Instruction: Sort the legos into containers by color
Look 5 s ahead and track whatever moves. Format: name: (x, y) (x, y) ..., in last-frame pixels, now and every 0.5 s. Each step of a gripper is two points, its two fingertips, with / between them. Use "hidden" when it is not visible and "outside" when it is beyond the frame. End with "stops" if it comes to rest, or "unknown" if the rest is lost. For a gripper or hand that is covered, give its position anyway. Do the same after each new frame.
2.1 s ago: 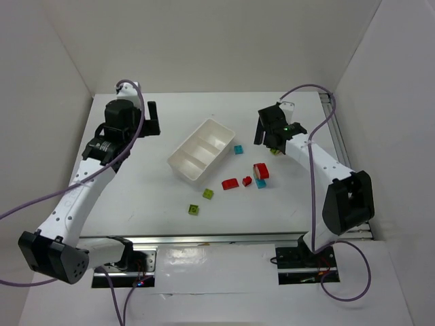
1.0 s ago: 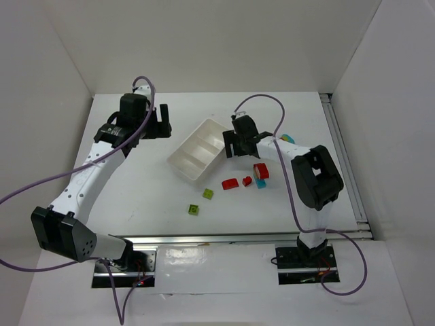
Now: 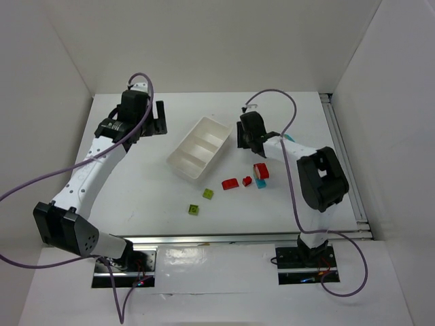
small green square brick: (194, 210) (194, 210) (194, 210) (194, 210) (194, 210) hidden hidden (200, 147) (200, 149) stops
robot's left gripper: (139, 128)/(163, 126) (147, 157)/(169, 153) (151, 163)/(171, 160) (173, 192)/(190, 194) (186, 208)/(201, 212) (190, 207)/(197, 209) (196, 141)/(204, 141) (194, 148)/(201, 147) (192, 145)/(205, 145) (157, 121)/(171, 119) (152, 130)/(167, 128)
robot's right gripper: (240, 141)/(248, 141) (210, 120)/(219, 119) (216, 128)/(228, 126) (231, 166)/(249, 164) (238, 141)/(259, 141) (239, 143)/(258, 143) (245, 139)/(265, 140) (235, 156)/(254, 156) (222, 178)/(240, 175) (207, 200)/(224, 190) (205, 198)/(211, 193)

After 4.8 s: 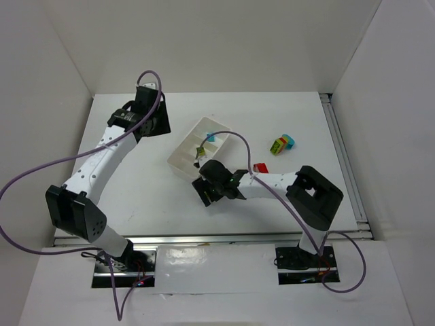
red rounded printed brick: (262, 170) (262, 170) (262, 170) (262, 170) (262, 170) (262, 170) (262, 170) (263, 159) (257, 142) (252, 136) (250, 137)
red oblong studded brick: hidden hidden hidden (259, 173) (259, 173) (259, 173) (259, 173) (258, 160) (249, 141) (242, 134) (240, 134)
lime green rounded brick: hidden hidden (258, 177) (258, 177) (258, 177) (258, 177) (258, 177) (257, 162) (244, 142) (235, 135) (233, 136)
long blue brick: hidden hidden (260, 181) (260, 181) (260, 181) (260, 181) (260, 181) (258, 168) (243, 150) (233, 143) (231, 145)
robot's left gripper: (152, 130)/(166, 128) (150, 130)/(167, 127) (150, 131)/(165, 127) (149, 135)/(165, 130) (151, 135)/(168, 131) (186, 134)/(203, 135) (197, 140)/(213, 142) (198, 140)/(214, 143) (205, 142)/(215, 144) (220, 150)/(224, 151) (231, 152)/(231, 153)
robot's right gripper: (203, 200)/(216, 190) (206, 191)/(213, 186) (195, 147)/(203, 144) (196, 148)/(206, 144) (205, 142)/(219, 138) (254, 152)/(275, 154) (255, 170)/(272, 171) (260, 166)/(268, 167) (254, 138)/(259, 139) (249, 136)/(252, 136) (248, 137)/(249, 137)

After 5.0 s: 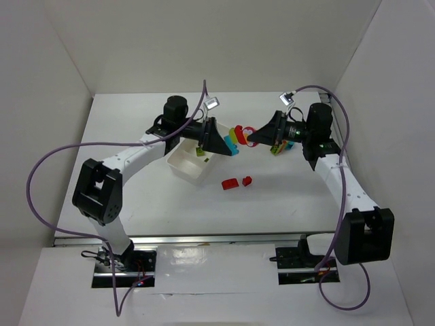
red rounded printed brick: (250, 137) (249, 137) (263, 130) (246, 131) (203, 152) (188, 166) stops
red oblong studded brick: (240, 134) (239, 135) (227, 128) (208, 121) (166, 89) (158, 87) (187, 105) (206, 117) (214, 123) (217, 125) (239, 120)
lime green rounded brick: (233, 136) (232, 137) (221, 129) (202, 121) (161, 92) (153, 91) (181, 108) (199, 118) (207, 125) (210, 126) (232, 120)
long blue brick: (231, 145) (230, 146) (219, 137) (200, 130) (164, 102) (156, 100) (181, 117) (197, 128) (204, 133) (204, 134) (195, 129)
robot's left gripper: (231, 151)/(231, 153) (233, 153)/(233, 153) (222, 147)/(223, 146) (204, 137)/(207, 135) (162, 107)/(166, 105) (157, 108)/(161, 105) (180, 122)/(182, 120) (201, 137)/(202, 136) (207, 142)/(207, 141) (207, 142)/(207, 142) (196, 137)/(197, 136)
robot's right gripper: (248, 137)/(250, 137) (247, 137)/(248, 138) (262, 129)/(264, 131) (247, 130)/(252, 131) (197, 154)/(203, 154) (180, 163)/(194, 158) (219, 122)/(233, 119) (215, 127)/(223, 125) (213, 121)/(215, 119) (211, 124)/(212, 123) (233, 118)/(237, 118)

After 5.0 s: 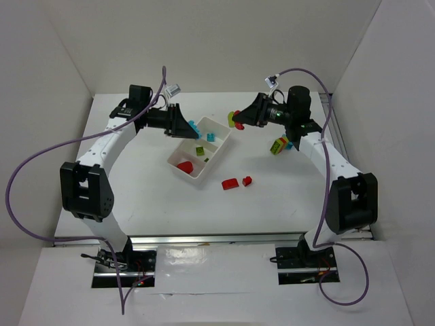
red oblong studded brick: (238, 120) (251, 121) (255, 124) (252, 135) (249, 137) (248, 137) (255, 133) (258, 132) (242, 135) (214, 146) (193, 164)
lime green rounded brick: (232, 120) (244, 120) (248, 123) (245, 135) (242, 136) (239, 136) (215, 129) (198, 138) (195, 145) (194, 148) (194, 149)
long blue brick: (194, 129) (206, 123) (207, 135) (204, 137) (203, 137) (203, 137) (203, 137) (203, 137) (203, 137) (203, 137) hidden
robot's left gripper: (196, 137)/(198, 136) (203, 128)/(208, 126) (201, 133)/(214, 129) (217, 130)/(221, 128) (236, 141)/(238, 139) (242, 142)/(242, 142) (215, 134)/(217, 132) (194, 139)/(200, 137) (191, 147)/(204, 145) (167, 121)/(184, 118) (136, 123)/(155, 117)
robot's right gripper: (233, 117)/(236, 118) (244, 118)/(249, 118) (250, 119)/(255, 120) (246, 133)/(250, 134) (243, 134)/(245, 134) (242, 135)/(243, 135) (251, 128)/(255, 129) (252, 129)/(257, 130) (245, 133)/(250, 134) (205, 144)/(210, 142) (179, 161)/(192, 155)

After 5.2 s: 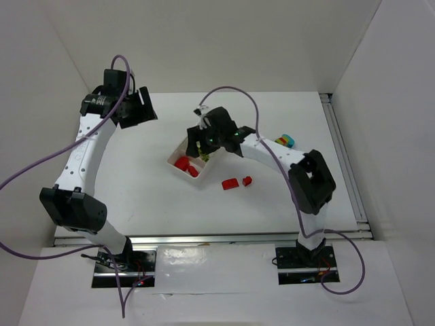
small red brick: (247, 181) (247, 181) (247, 181) hidden hidden (199, 168) stops
red sloped brick: (230, 184) (230, 184) (230, 184) (230, 184) (230, 184) (230, 184) (230, 183) (230, 182) (233, 177) (241, 177) hidden
robot's left gripper: (137, 123)/(155, 117) (144, 122)/(162, 117) (150, 124)/(167, 119) (149, 124)/(166, 119) (136, 129)/(153, 123) (136, 129)/(154, 123) stops
robot's right gripper: (188, 153)/(201, 148) (237, 174)/(256, 173) (243, 183)/(252, 181) (221, 165)/(229, 162) (188, 161)/(195, 157) (210, 162)/(224, 158) (226, 183)/(243, 180) (229, 190)/(245, 184) (229, 176)/(245, 170) (236, 171)/(244, 169) (197, 156)/(204, 153)

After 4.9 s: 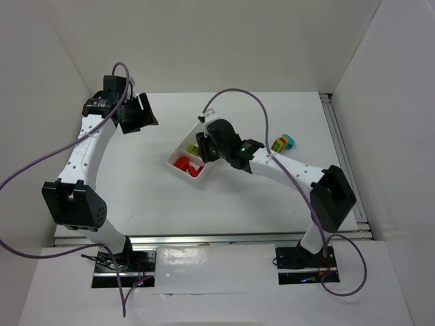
joined red and green bricks: (277, 147) (277, 147) (277, 147) (277, 147) (277, 147) (270, 145) (250, 143) (237, 143) (235, 147) (233, 146) (241, 151)
joined rounded blue and green bricks: (287, 141) hidden hidden hidden hidden hidden hidden (229, 133) (226, 136) (225, 135) (216, 132)
robot's left gripper: (140, 129)/(156, 123) (139, 129)/(156, 123) (155, 129)/(172, 125) (206, 133)/(224, 137) (203, 137)/(221, 141) (201, 137)/(218, 142) (197, 124)/(210, 122) (216, 139)/(226, 133) (219, 140)/(227, 133) (220, 137)/(224, 133) (209, 133)/(214, 129)
robot's right gripper: (200, 152)/(208, 149) (185, 164)/(197, 156) (241, 135)/(258, 136) (273, 141)/(290, 151) (273, 139)/(285, 148) (268, 142)/(275, 146) (245, 138)/(250, 137) (236, 142)/(242, 140) (232, 146)/(238, 144) (233, 146)/(238, 143) (242, 149)/(249, 147)

